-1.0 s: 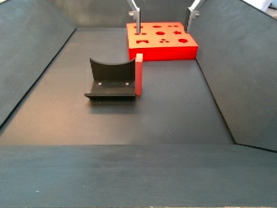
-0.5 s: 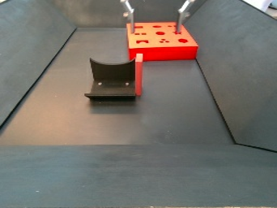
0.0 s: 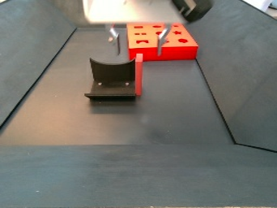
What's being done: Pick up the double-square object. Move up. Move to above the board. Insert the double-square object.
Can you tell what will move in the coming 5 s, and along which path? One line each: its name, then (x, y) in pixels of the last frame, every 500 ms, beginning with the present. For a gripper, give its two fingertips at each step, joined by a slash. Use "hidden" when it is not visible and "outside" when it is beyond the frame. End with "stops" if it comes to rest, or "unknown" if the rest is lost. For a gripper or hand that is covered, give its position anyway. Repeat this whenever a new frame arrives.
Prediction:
red double-square peg: (139, 74) (139, 74) (138, 72) (139, 65) (139, 53) (136, 34) (132, 15) hidden hidden hidden hidden
gripper: (120, 55)/(155, 55) (121, 67)/(153, 67) (130, 65)/(145, 65) (131, 62)/(146, 62) (131, 49)/(146, 49) (126, 24)/(143, 25) outside outside outside outside outside

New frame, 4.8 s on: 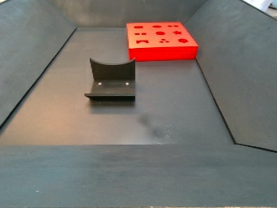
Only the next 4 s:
red double-square peg: hidden hidden hidden (146, 1) (142, 2) (141, 8) (138, 18) (139, 22) (136, 28)
gripper: outside outside outside outside outside outside/(145, 0) (137, 8)/(138, 12) (139, 13)/(140, 17) (136, 20)/(137, 25)

